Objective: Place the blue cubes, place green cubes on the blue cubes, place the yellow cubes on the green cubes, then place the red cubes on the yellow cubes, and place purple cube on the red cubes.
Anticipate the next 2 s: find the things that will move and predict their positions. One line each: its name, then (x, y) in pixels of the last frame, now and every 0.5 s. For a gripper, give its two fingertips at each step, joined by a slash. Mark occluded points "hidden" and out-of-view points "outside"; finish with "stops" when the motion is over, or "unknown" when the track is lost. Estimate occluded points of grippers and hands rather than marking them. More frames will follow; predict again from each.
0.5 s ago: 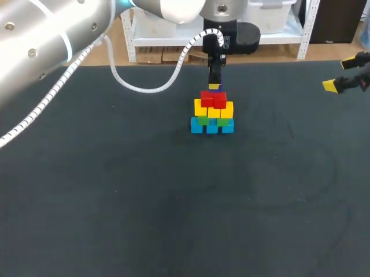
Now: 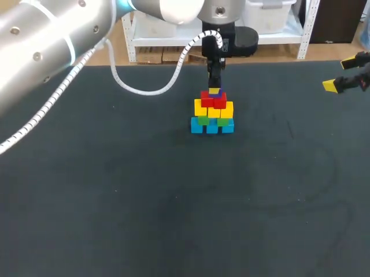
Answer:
left gripper: (214, 93)/(215, 86) (213, 93)/(214, 86) (213, 93)/(214, 86) (211, 89)/(209, 76) (209, 85)/(204, 66)

